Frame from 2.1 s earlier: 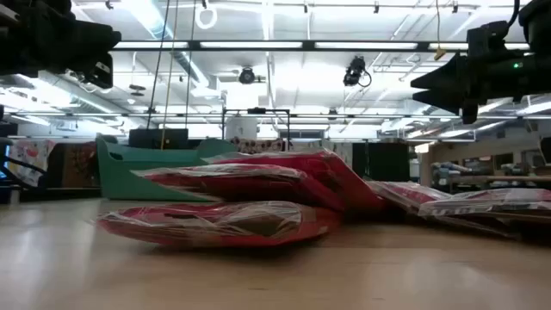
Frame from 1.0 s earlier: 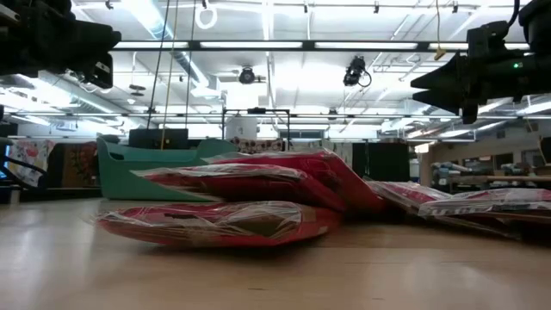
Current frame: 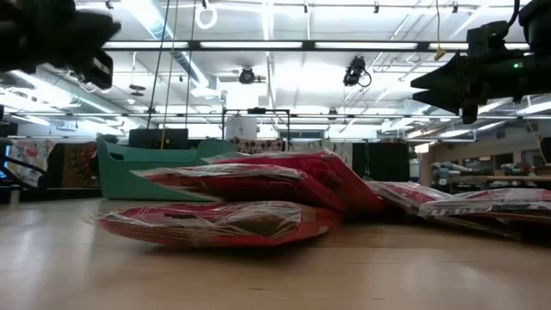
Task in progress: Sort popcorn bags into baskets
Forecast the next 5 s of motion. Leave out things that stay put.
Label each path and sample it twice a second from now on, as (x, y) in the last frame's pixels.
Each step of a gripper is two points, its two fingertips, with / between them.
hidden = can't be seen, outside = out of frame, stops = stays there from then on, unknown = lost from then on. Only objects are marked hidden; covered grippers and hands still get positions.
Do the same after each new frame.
red popcorn bag: (274, 175) (274, 175) (274, 175) (274, 175) (274, 175) (274, 175) (274, 175) (274, 175) (289, 169) (265, 122) (231, 79)
red popcorn bag: (310, 182) (310, 182) (310, 182) (310, 182) (310, 182) (310, 182) (310, 182) (310, 182) (315, 184) (330, 192) (330, 193)
red popcorn bag: (418, 201) (418, 201) (418, 201) (418, 201) (418, 201) (418, 201) (418, 201) (418, 201) (415, 195) (407, 184) (428, 201)
robot's left gripper: (120, 26)/(115, 20) outside (157, 38)/(154, 32) (205, 69)/(198, 56) (253, 129)/(248, 136) (275, 150)/(253, 180) (284, 161)/(262, 189) (296, 183)/(274, 210) (287, 169)/(286, 171) (230, 108)/(230, 108) (204, 68)/(204, 67)
robot's right gripper: (410, 86)/(412, 98) (410, 86)/(412, 98) (412, 59)/(413, 74) (413, 60)/(414, 75) (412, 54)/(407, 71) (415, 44)/(405, 64) (421, 33)/(408, 54) (421, 32)/(408, 53) (420, 34)/(408, 55) (420, 34)/(407, 55) (419, 39)/(406, 59)

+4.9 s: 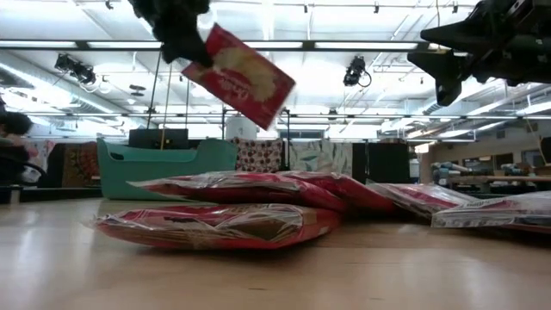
red popcorn bag: (238, 77) (199, 90) (181, 129) (165, 146) (152, 162) hidden hidden hidden hidden hidden hidden
robot's left gripper: (213, 67)/(213, 67) (177, 84)/(177, 84) (163, 118)/(164, 118) (148, 143)/(148, 142) (134, 147)/(140, 146) (158, 119)/(165, 118) (218, 86)/(221, 81) (254, 102)/(256, 89) (287, 136)/(290, 128) (306, 176)/(313, 170) (315, 182)/(326, 171)

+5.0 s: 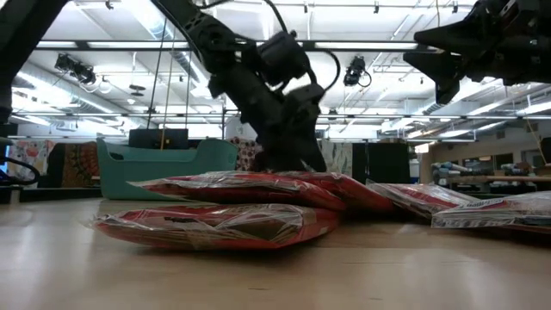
red popcorn bag: hidden hidden hidden hidden (367, 174) (325, 129) (257, 96) (206, 96) (163, 112) (132, 129) (136, 147)
robot's left gripper: (315, 185)/(327, 174) (329, 194)/(341, 181) (327, 197)/(339, 187) (338, 203)/(348, 193) (344, 168)/(344, 167) (291, 96)/(291, 96) (227, 68)/(227, 68) (184, 70)/(184, 70) (135, 84)/(135, 84) (119, 100)/(119, 100) (126, 124)/(127, 124)

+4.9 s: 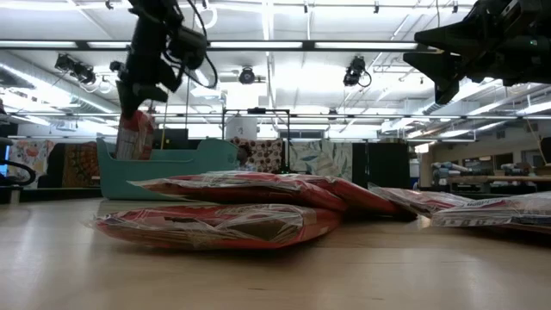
red popcorn bag: (135, 144) (139, 155) (152, 160) hidden hidden hidden hidden hidden hidden hidden hidden
robot's left gripper: (126, 119)/(126, 119) (133, 136)/(133, 137) (142, 138)/(147, 141) (197, 124)/(201, 122) (176, 134)/(176, 132) (187, 159)/(186, 162) (200, 154)/(199, 157) (262, 146)/(259, 151) (304, 178)/(305, 184) (324, 179)/(327, 181) (321, 200)/(324, 203)

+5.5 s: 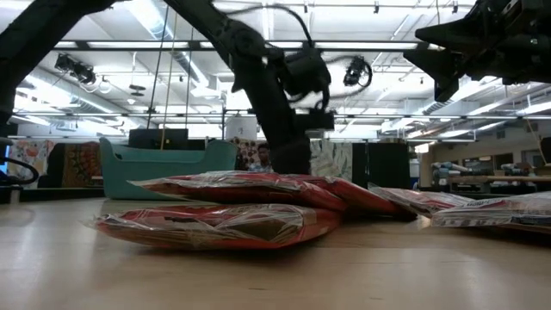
red popcorn bag: hidden (294, 162) (264, 110) (217, 110) (181, 138) hidden hidden hidden hidden hidden hidden
robot's left gripper: (312, 193)/(312, 193) (288, 147)/(288, 147) (264, 90)/(264, 90) (214, 98)/(214, 98) (179, 128)/(179, 128) (157, 150)/(157, 152) (192, 124)/(194, 127) (224, 122)/(224, 122) (271, 133)/(272, 133) (331, 138)/(344, 139) (366, 158)/(390, 170)
robot's right gripper: (414, 35)/(403, 54) (414, 35)/(403, 55) (414, 37)/(403, 57) (418, 38)/(405, 57) (416, 38)/(405, 58) (416, 38)/(405, 58) (415, 40)/(404, 60) (414, 40)/(404, 60) (414, 43)/(403, 62) (413, 42)/(403, 60) (416, 46)/(404, 64)

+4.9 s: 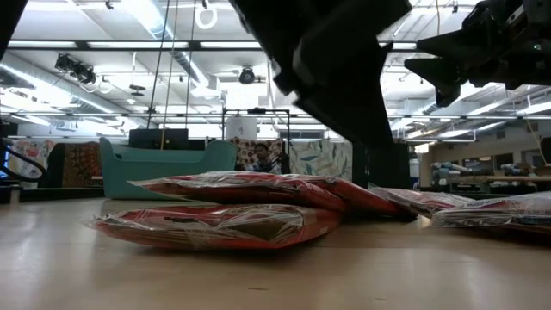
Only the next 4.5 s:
red popcorn bag: (339, 195) (339, 195) (322, 201) (321, 201) (318, 201) (307, 203) (294, 170) (273, 118) (211, 87) (173, 116)
red popcorn bag: (217, 226) (217, 226) (218, 228) (215, 229) (205, 230) (183, 225) (177, 222) stops
red popcorn bag: (240, 189) (240, 189) (196, 195) (188, 192) (190, 192) (186, 192) (187, 194) stops
robot's left gripper: (365, 145)/(389, 153) (369, 159)/(393, 176) (304, 186)/(307, 213) (332, 172)/(345, 196) (326, 177)/(329, 210) (287, 201)/(286, 221) (283, 197)/(283, 198) (255, 97)/(255, 98) (198, 64)/(198, 64) (168, 100)/(168, 100)

